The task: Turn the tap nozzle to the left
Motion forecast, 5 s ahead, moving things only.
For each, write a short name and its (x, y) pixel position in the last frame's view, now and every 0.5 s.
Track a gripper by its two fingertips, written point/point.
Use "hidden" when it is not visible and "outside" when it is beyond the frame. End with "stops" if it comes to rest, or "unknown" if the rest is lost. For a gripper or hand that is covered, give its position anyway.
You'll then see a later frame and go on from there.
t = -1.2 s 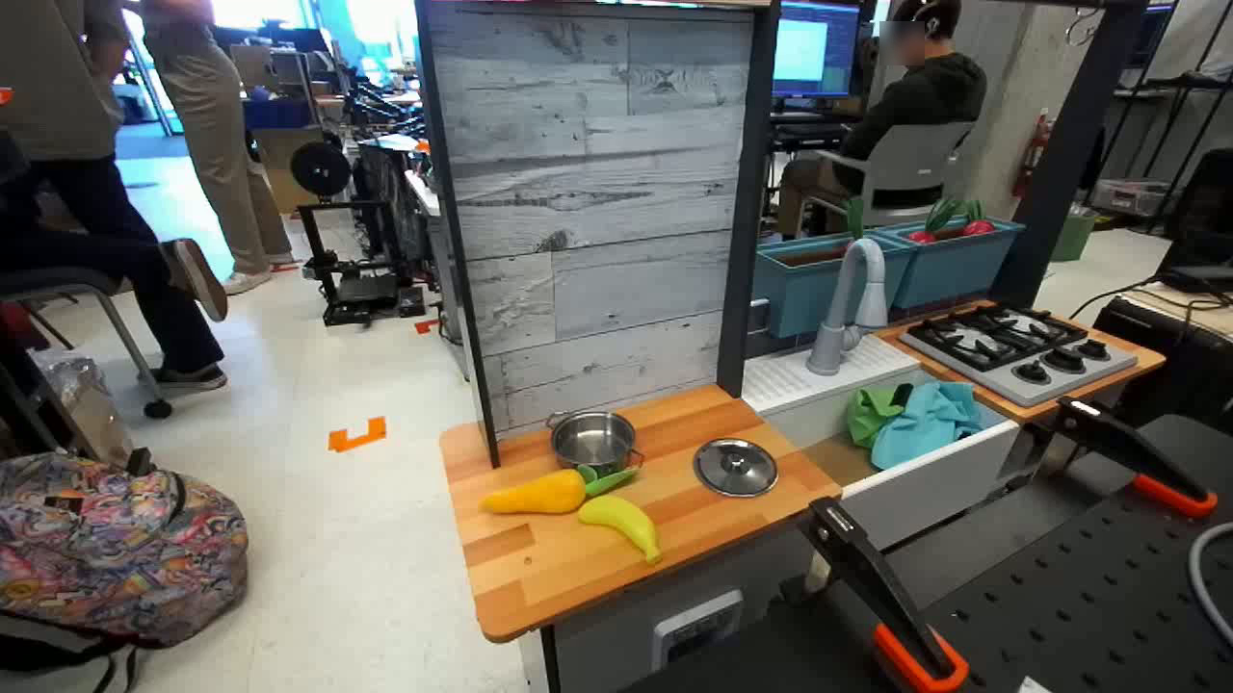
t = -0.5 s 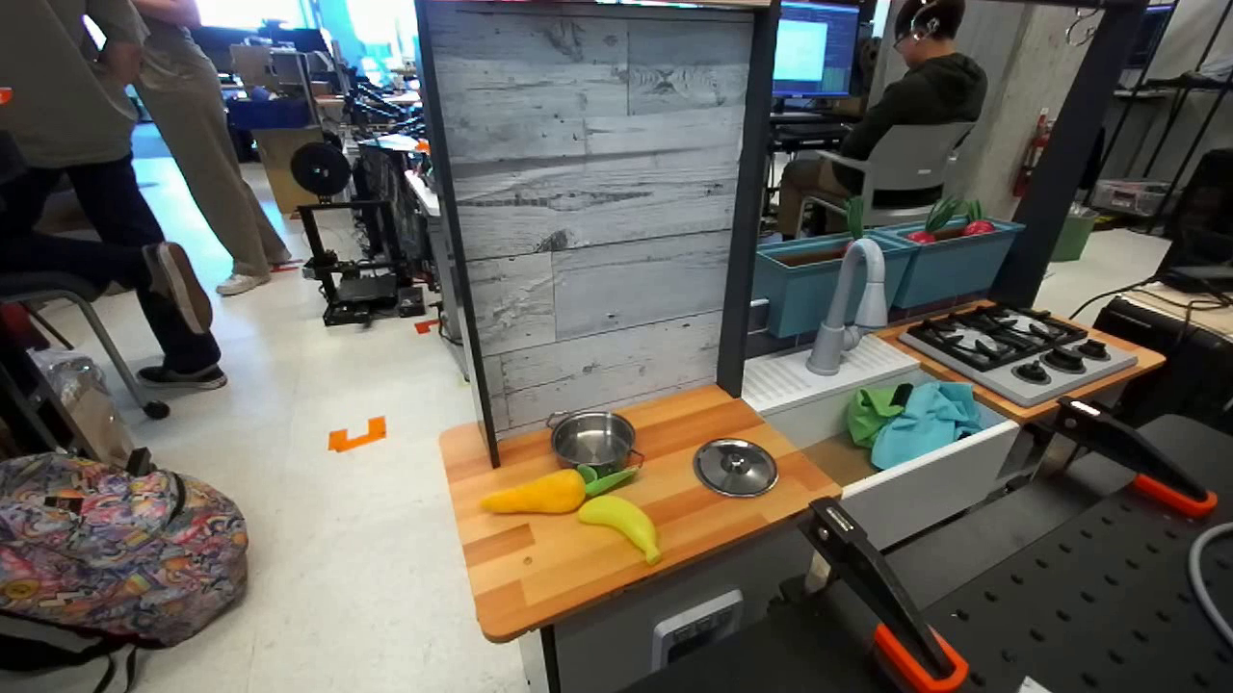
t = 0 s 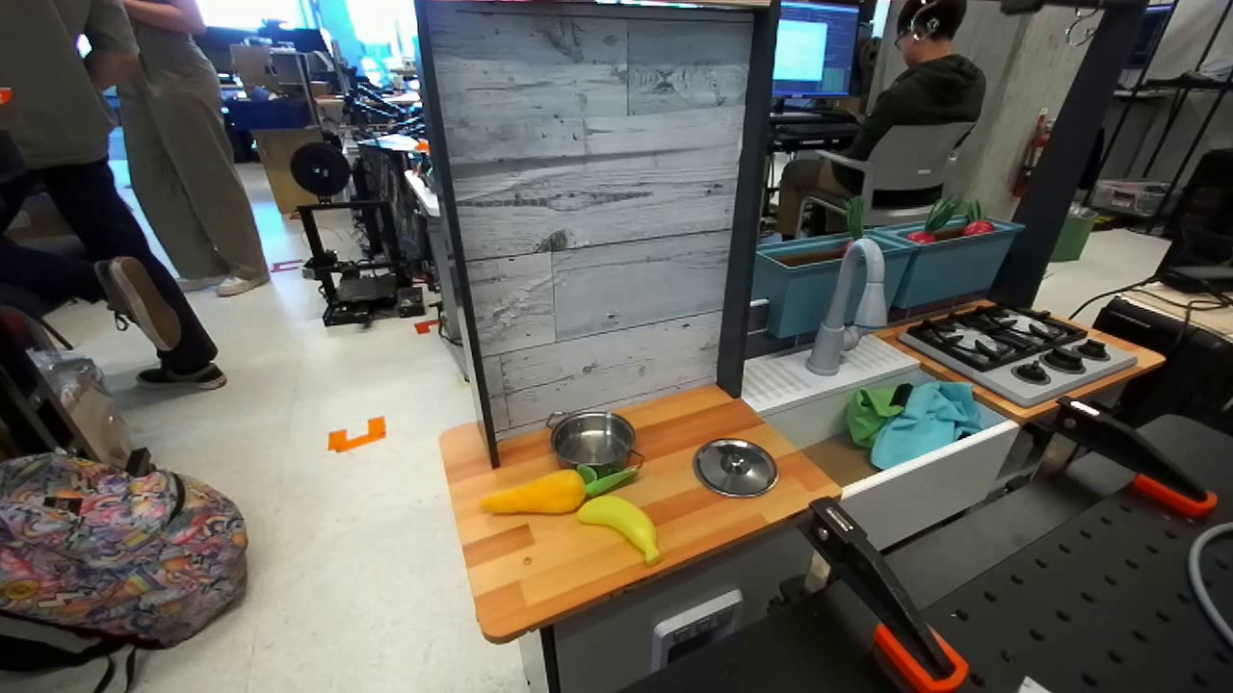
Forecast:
gray toy faucet: (848, 304) (848, 304) (848, 304) (848, 304) (848, 304) (847, 305) (845, 306) (833, 304) (821, 302) stops
gripper: (1020, 11)/outside (988, 133)/(902, 101) (964, 203)/(890, 182) (958, 249)/(889, 234) (935, 275)/(870, 262) (901, 283)/(859, 274) (882, 280)/(864, 276) (846, 278)/(828, 271) (818, 269)/(801, 260) (823, 263)/(789, 241) (841, 191)/(782, 150)

